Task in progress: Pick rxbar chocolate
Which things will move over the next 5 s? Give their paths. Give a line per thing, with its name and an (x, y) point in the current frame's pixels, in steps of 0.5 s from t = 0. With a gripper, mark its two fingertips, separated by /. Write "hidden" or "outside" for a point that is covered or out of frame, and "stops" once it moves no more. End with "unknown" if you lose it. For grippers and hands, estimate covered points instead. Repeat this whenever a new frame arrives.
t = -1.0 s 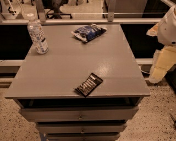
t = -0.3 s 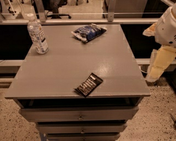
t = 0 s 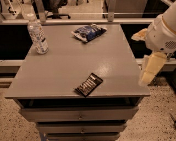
black chocolate RXBAR: (89, 85) (89, 85) (89, 85) (89, 85) (89, 85) (88, 85) (87, 85) (86, 82) (86, 73) (84, 62) (85, 66)
robot gripper: (132, 38)/(142, 84) (116, 49)/(130, 96) (102, 60)/(116, 105) (93, 67)/(104, 107) (88, 71)/(95, 104) (85, 75)/(90, 98) (84, 78)/(88, 95) (84, 77)/(87, 92) (84, 69)/(86, 82) (83, 57)/(84, 70) (84, 61)/(85, 74)

